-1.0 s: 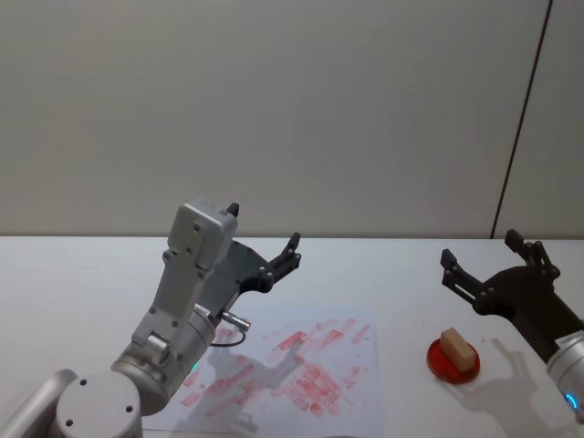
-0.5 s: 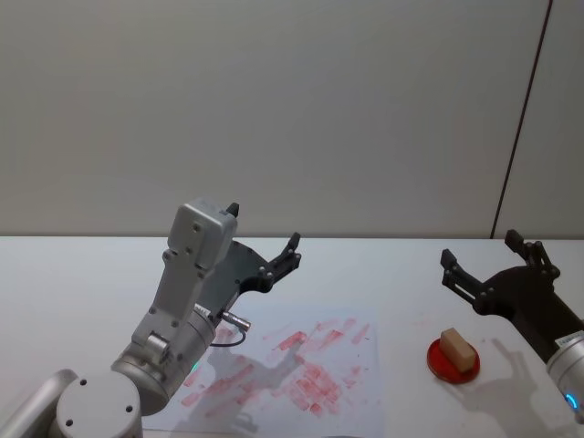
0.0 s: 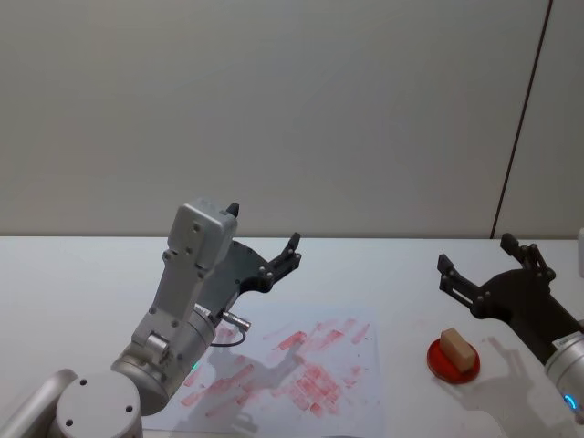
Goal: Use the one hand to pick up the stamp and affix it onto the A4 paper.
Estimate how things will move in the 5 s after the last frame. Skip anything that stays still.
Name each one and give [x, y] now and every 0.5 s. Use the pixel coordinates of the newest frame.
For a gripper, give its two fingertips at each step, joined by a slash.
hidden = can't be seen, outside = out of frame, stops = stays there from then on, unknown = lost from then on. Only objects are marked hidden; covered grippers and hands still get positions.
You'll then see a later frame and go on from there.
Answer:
wooden block stamp: [457, 349] [457, 349] [457, 349] [457, 349] [457, 349] [451, 347] [422, 336] [392, 325] [355, 330] [333, 344] [329, 349]
robot's right gripper: [445, 262]/[503, 241] [442, 295]/[496, 272] [443, 331]/[495, 305] [437, 351]/[488, 326] [436, 354]/[470, 337] [448, 345]/[461, 339] [441, 330]/[452, 324] [391, 322]/[402, 315] [347, 328]/[357, 320] [324, 344]/[334, 335] [321, 351]/[331, 343]

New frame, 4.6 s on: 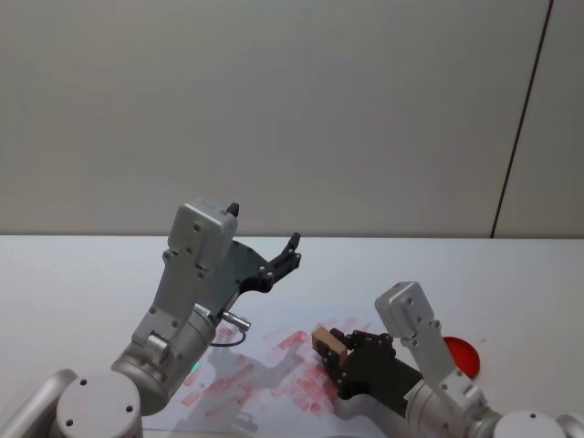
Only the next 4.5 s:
wooden block stamp: [329, 347] [329, 350] [329, 353] [342, 326] [381, 295] [427, 293] [452, 315] [463, 335] [462, 340] [461, 345]
robot's right gripper: [323, 346]/[332, 337] [322, 352]/[331, 344] [322, 355]/[332, 346] [329, 336]/[339, 328] [373, 287]/[384, 280] [424, 289]/[435, 283] [448, 313]/[459, 307] [456, 335]/[467, 329] [446, 346]/[462, 337] [435, 338]/[475, 315]

